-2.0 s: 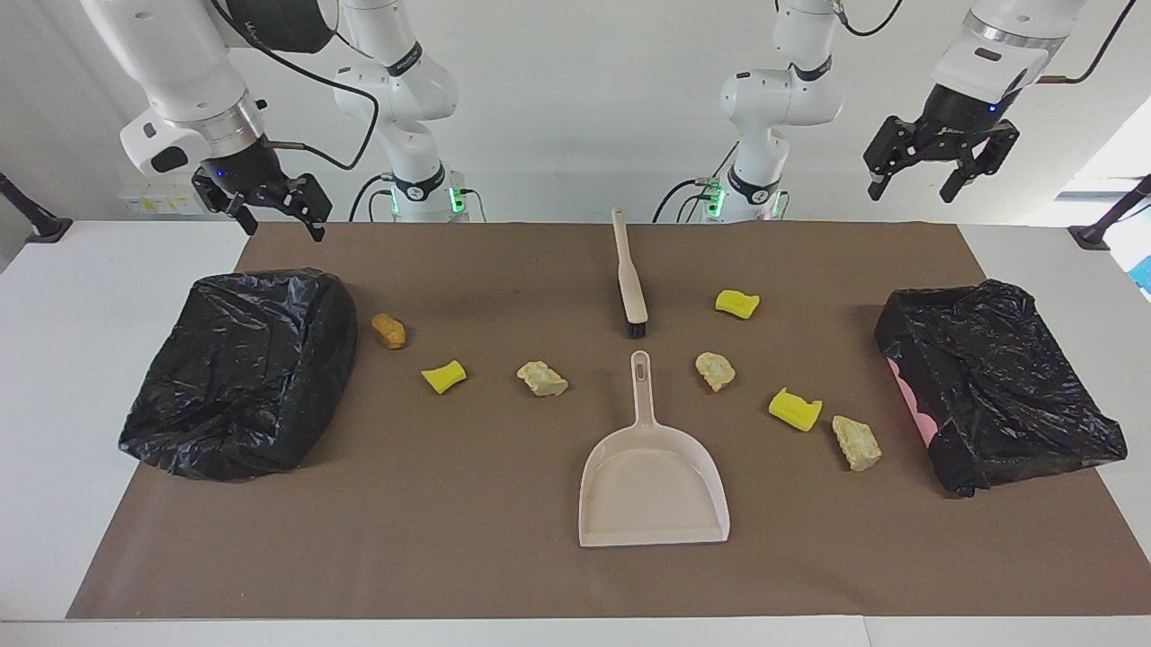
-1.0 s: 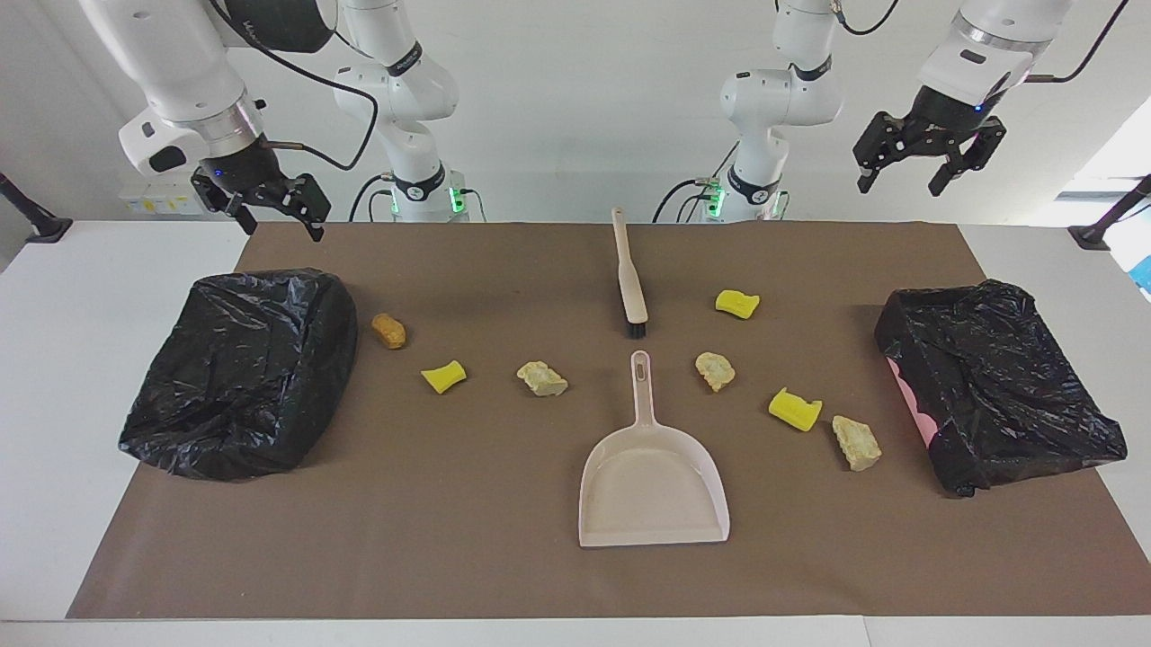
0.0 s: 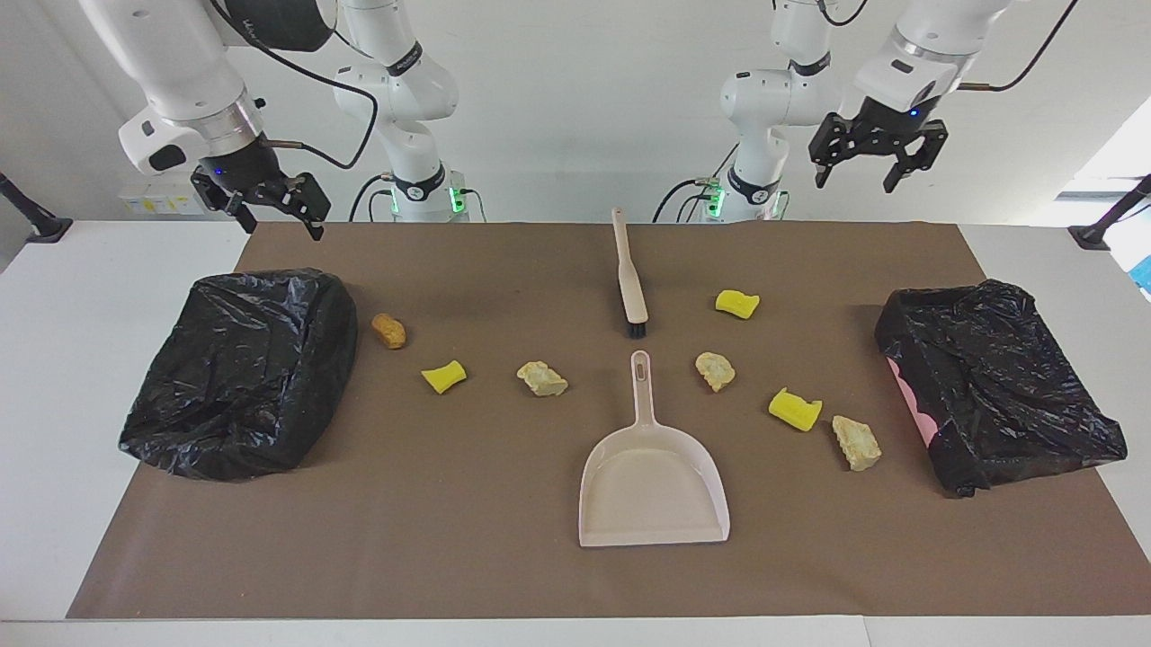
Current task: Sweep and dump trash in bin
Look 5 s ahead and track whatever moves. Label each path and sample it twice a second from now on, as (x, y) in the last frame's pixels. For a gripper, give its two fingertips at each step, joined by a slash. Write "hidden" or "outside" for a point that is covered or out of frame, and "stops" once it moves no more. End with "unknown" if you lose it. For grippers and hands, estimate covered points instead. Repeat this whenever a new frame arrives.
beige hand brush: (629, 277) (629, 277) (629, 277) (629, 277) (629, 277) (629, 277) hidden (679, 279) (763, 301) (845, 342) (885, 386)
robot's left gripper: (828, 184)/(892, 187) (734, 205)/(791, 207) (656, 225)/(706, 228) (619, 241)/(663, 241) (605, 244)/(647, 245) (616, 247)/(630, 247) (621, 240)/(632, 240) (665, 232)/(677, 232) (746, 255)/(759, 255) (838, 297)/(853, 298) (871, 343)/(885, 344)
robot's right gripper: (253, 229)/(316, 236) (259, 235)/(322, 240) (314, 283)/(376, 284) (410, 321)/(469, 321) (502, 360)/(556, 364) (570, 379)/(622, 385) (599, 387)/(646, 394) (606, 390)/(653, 395) (616, 389)/(659, 391) (625, 392)/(649, 392) (621, 398)/(639, 397)

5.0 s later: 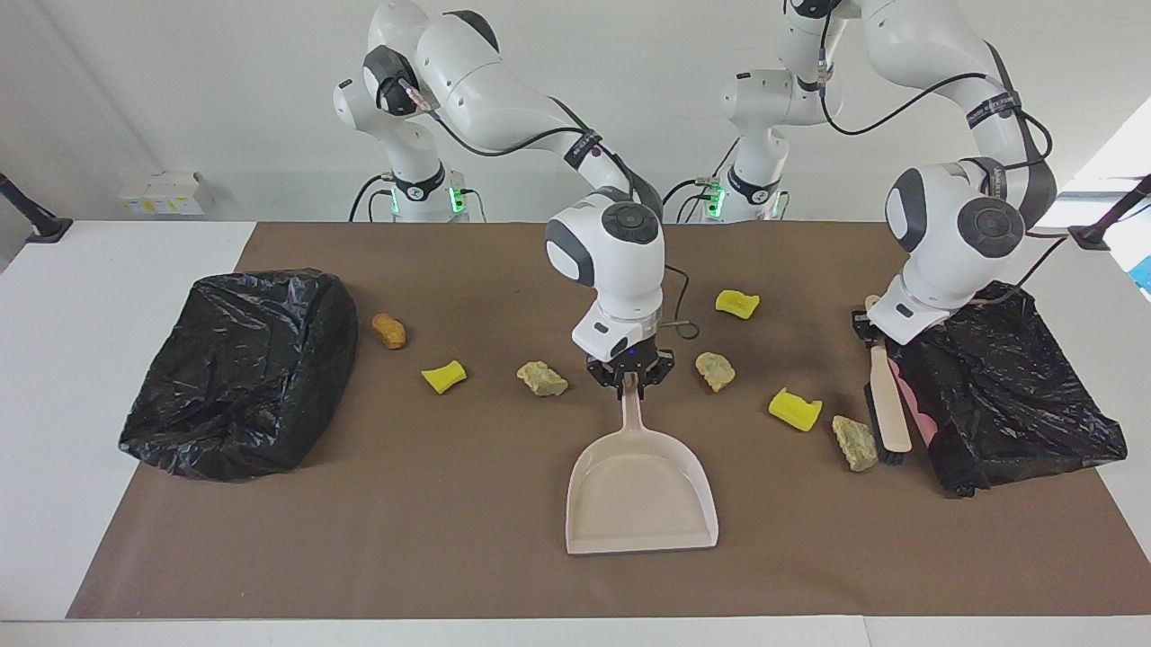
pale pink dustpan: (640, 480) (625, 473) (620, 418) (613, 366) (617, 359) (623, 362) (624, 364) (623, 364) (621, 352) (625, 339) (622, 336)
beige hand brush: (885, 386) (872, 386) (808, 373) (780, 361) (800, 371) (792, 371) (711, 347) (680, 323) (706, 292) (742, 271) (766, 262)
yellow sponge piece: (795, 410) (792, 409) (750, 404) (724, 400) (721, 399) (721, 399) (649, 365) (614, 354) (603, 344) (607, 333) (608, 329)
small beige lump: (714, 370) (714, 370) (714, 370) (711, 370) (710, 370) (710, 370) (669, 348) (647, 337) (631, 321) (631, 308) (635, 306)
large beige lump: (856, 442) (850, 439) (789, 420) (756, 406) (758, 404) (759, 404) (678, 382) (650, 374) (650, 358) (656, 342) (656, 340)
robot's left gripper: (871, 343)/(885, 344) (862, 345)/(877, 346) (805, 328)/(819, 331) (773, 315)/(787, 317) (788, 326)/(802, 326) (785, 335)/(798, 336) (706, 310)/(718, 312) (666, 283)/(678, 285) (687, 250)/(699, 249) (714, 236)/(725, 231) (734, 231)/(743, 225)
robot's right gripper: (621, 398)/(639, 397) (588, 389)/(606, 385) (560, 346)/(576, 338) (544, 322)/(552, 309) (548, 332)/(552, 318) (553, 345)/(557, 331) (553, 346)/(557, 332) (547, 352)/(550, 338) (542, 355)/(541, 340) (554, 344)/(551, 330) (551, 336)/(550, 322)

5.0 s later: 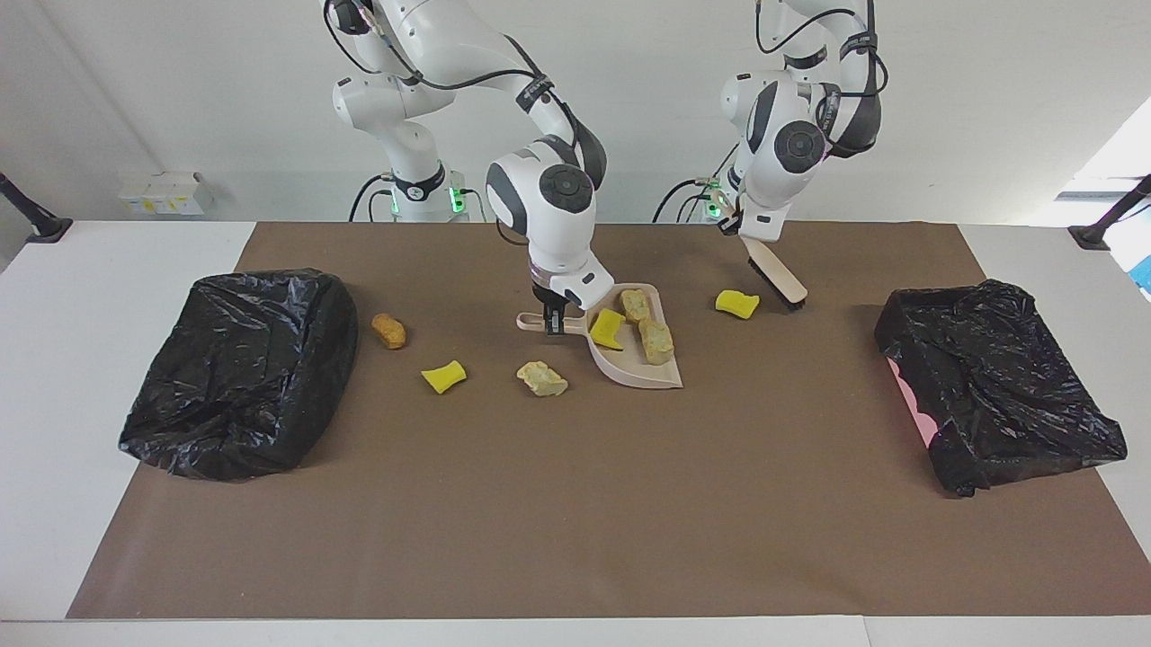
pale pink dustpan: (622, 336) (624, 334) (626, 336) (629, 336) (623, 341) (572, 349) (493, 354) (395, 355) (291, 346) (204, 324) (175, 306)
beige hand brush: (766, 262) (753, 280) (705, 301) (671, 302) (686, 297) (689, 297) (668, 277) (639, 251) (620, 241) stops
yellow sponge piece: (608, 329) (610, 327) (613, 329) (616, 338) (612, 345) (560, 353) (478, 359) (376, 361) (270, 352) (178, 324) (164, 310)
yellow sponge piece: (737, 304) (731, 305) (685, 314) (652, 313) (652, 316) (606, 323) (530, 325) (433, 325) (335, 317) (252, 299) (242, 293)
small beige lump: (635, 306) (638, 306) (644, 307) (628, 312) (626, 316) (577, 323) (499, 325) (402, 325) (304, 317) (220, 294) (215, 285)
large beige lump: (656, 340) (658, 340) (662, 343) (659, 348) (653, 354) (603, 361) (523, 366) (424, 367) (321, 359) (234, 337) (225, 330)
robot's left gripper: (734, 232)/(743, 225) (721, 253)/(731, 247) (676, 273)/(686, 269) (643, 271)/(654, 268) (659, 265)/(670, 262) (671, 266)/(683, 263) (652, 243)/(664, 241) (623, 217)/(634, 216) (605, 215)/(616, 214) (607, 215)/(618, 215) (598, 216)/(630, 216)
robot's right gripper: (551, 336)/(550, 322) (552, 334)/(552, 320) (555, 334)/(555, 320) (557, 334)/(559, 320) (552, 334)/(554, 320) (502, 338)/(506, 324) (410, 348)/(414, 332) (293, 352)/(299, 335) (182, 337)/(191, 321) (84, 295)/(95, 278) (65, 288)/(73, 270)

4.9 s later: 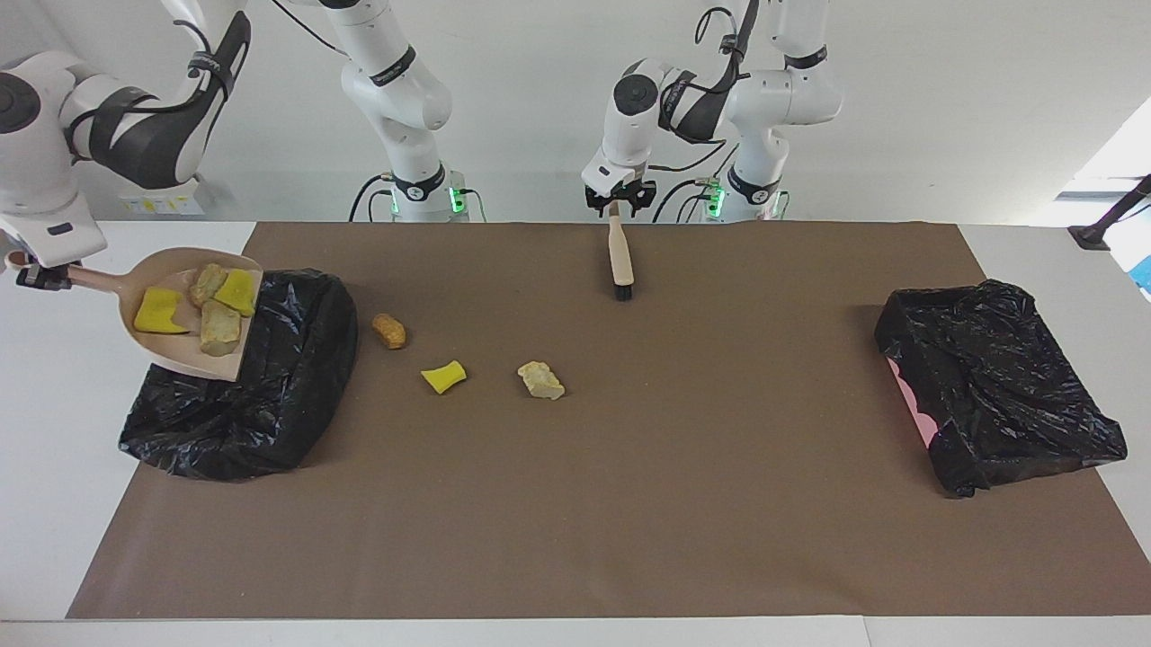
pale pink dustpan: (176, 309) (165, 291) (163, 287) (150, 279) (157, 276) (179, 279) (282, 316) (385, 356) (472, 390) (548, 415) (603, 428)
yellow sponge piece: (160, 311) (183, 303) (213, 309) (231, 316) (244, 315) (232, 318) hidden (232, 318) stops
yellow sponge piece: (237, 291) (265, 301) (267, 323) (260, 332) (259, 332) (259, 332) hidden (259, 332) stops
small beige lump: (209, 286) (251, 283) (265, 291) (267, 297) (268, 297) (268, 297) hidden (268, 297) stops
large beige lump: (219, 327) (258, 344) (276, 358) (277, 363) (277, 363) (277, 363) hidden (277, 363) stops
robot's left gripper: (600, 216)/(628, 215) (608, 225)/(652, 230) (674, 254)/(727, 258) (773, 261)/(836, 268) (850, 209)/(917, 215) (866, 206)/(934, 212) (880, 204)/(947, 208) stops
robot's right gripper: (60, 285)/(69, 267) (57, 268)/(63, 250) (68, 257)/(77, 239) (33, 229)/(45, 213) (28, 218)/(39, 202) (57, 230)/(69, 214) (181, 262)/(196, 249) (313, 285)/(331, 275) (432, 313)/(450, 307) (515, 337)/(534, 334) (595, 351)/(612, 350)

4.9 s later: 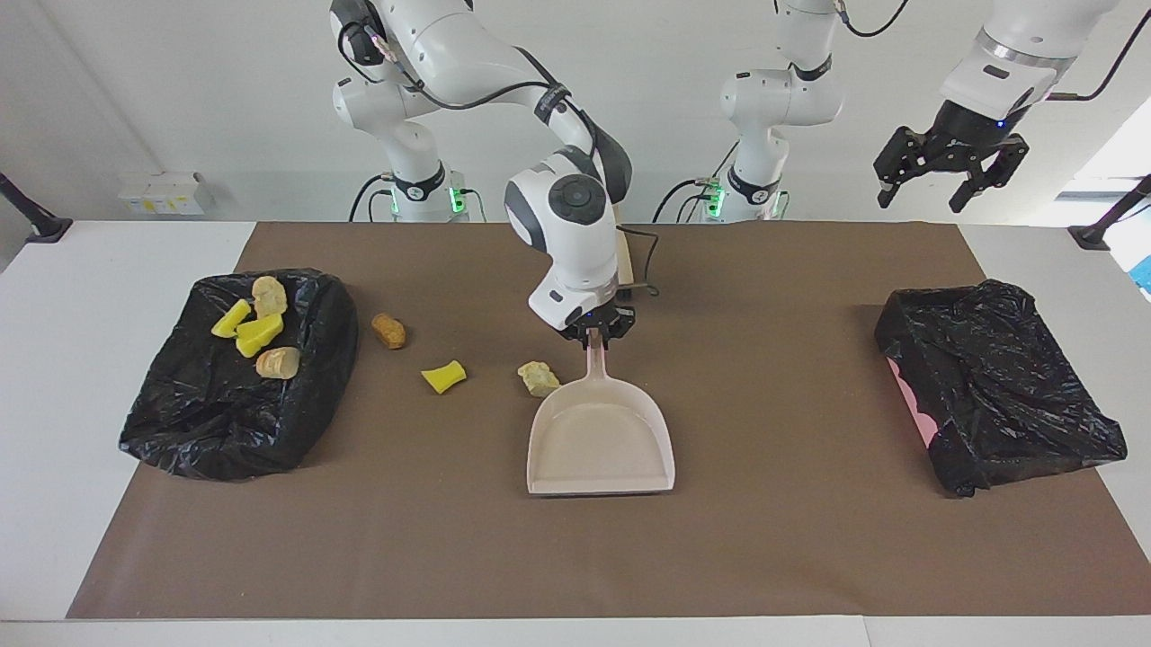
beige hand brush: (619, 243) hidden hidden hidden (619, 243) (619, 243) hidden hidden (606, 248) (567, 267) (502, 310)
robot's left gripper: (887, 203)/(954, 207) (887, 203)/(954, 206) (872, 213)/(940, 218) (781, 272)/(844, 282) (691, 306)/(748, 316) (619, 329)/(671, 336) (592, 341)/(640, 345) (603, 350)/(624, 352) (617, 355)/(621, 355) (617, 353)/(634, 356) (608, 349)/(642, 357)
robot's right gripper: (587, 348)/(604, 348) (591, 357)/(631, 356) (579, 313)/(630, 311) (591, 253)/(636, 250) (591, 221)/(634, 218) (589, 217)/(628, 215) (594, 216)/(625, 214) (600, 220)/(621, 219) (608, 223)/(619, 222) (566, 232)/(578, 233) (504, 274)/(517, 275)

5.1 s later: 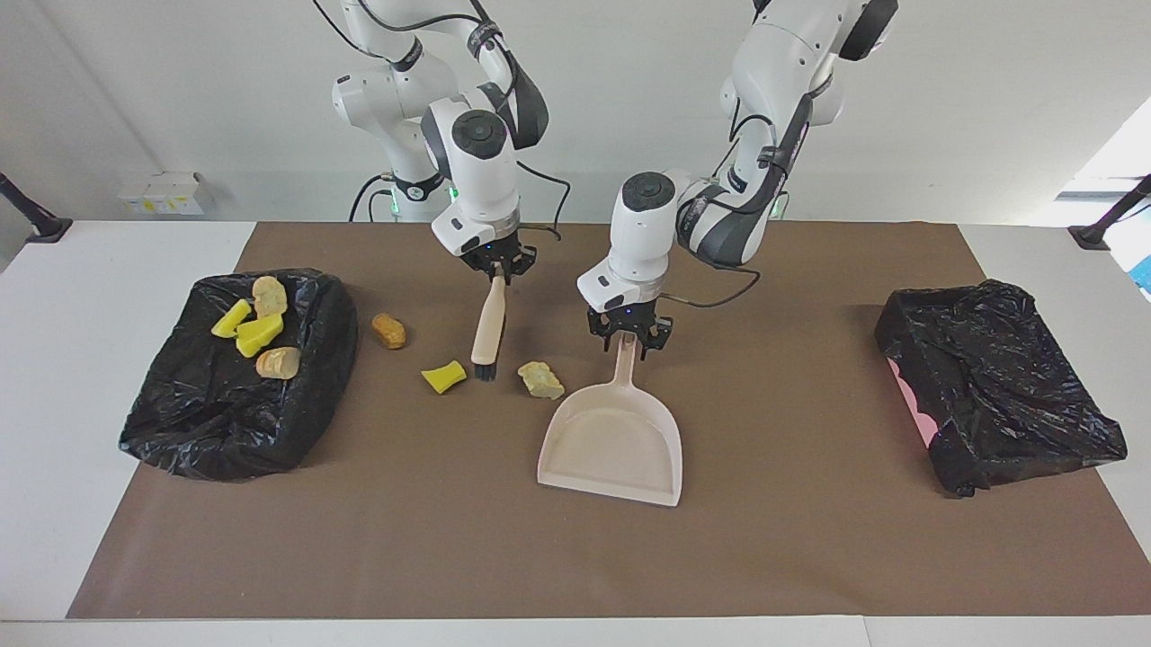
pale pink dustpan: (611, 433) (604, 433) (597, 437) (595, 438) (582, 433) (581, 431) (612, 409) (617, 391) (624, 370) stops
beige hand brush: (491, 318) (399, 337) (368, 300) (377, 287) (411, 313) (453, 340) (446, 346) (392, 361) (395, 363) (456, 363) (495, 358)
yellow sponge piece: (444, 376) (444, 376) (444, 376) (444, 376) (444, 376) (464, 401) (473, 410) (471, 411) (472, 412) (489, 412) (522, 408)
jagged beige lump: (541, 379) (541, 379) (541, 379) (541, 379) (538, 377) (538, 377) (543, 364) (543, 353) stops
orange-brown lump: (388, 331) (388, 331) (388, 331) (390, 331) (427, 346) (475, 374) (487, 379) (486, 379) (486, 379) (494, 379) (522, 377)
robot's left gripper: (608, 349)/(642, 357) (621, 356)/(633, 360) (627, 361)/(634, 364) (611, 351)/(647, 366) (619, 358)/(636, 366) (628, 359)/(642, 368) (683, 352)/(693, 365) (690, 352)/(696, 366) (698, 344)/(702, 359) (698, 330)/(703, 343) (690, 327)/(697, 340)
robot's right gripper: (496, 280)/(509, 281) (408, 297)/(422, 300) (382, 260)/(394, 265) (393, 251)/(404, 256) (424, 277)/(435, 281) (463, 303)/(475, 306) (452, 306)/(465, 308) (395, 318)/(408, 319) (395, 323)/(409, 323) (447, 325)/(460, 326) (517, 313)/(529, 312)

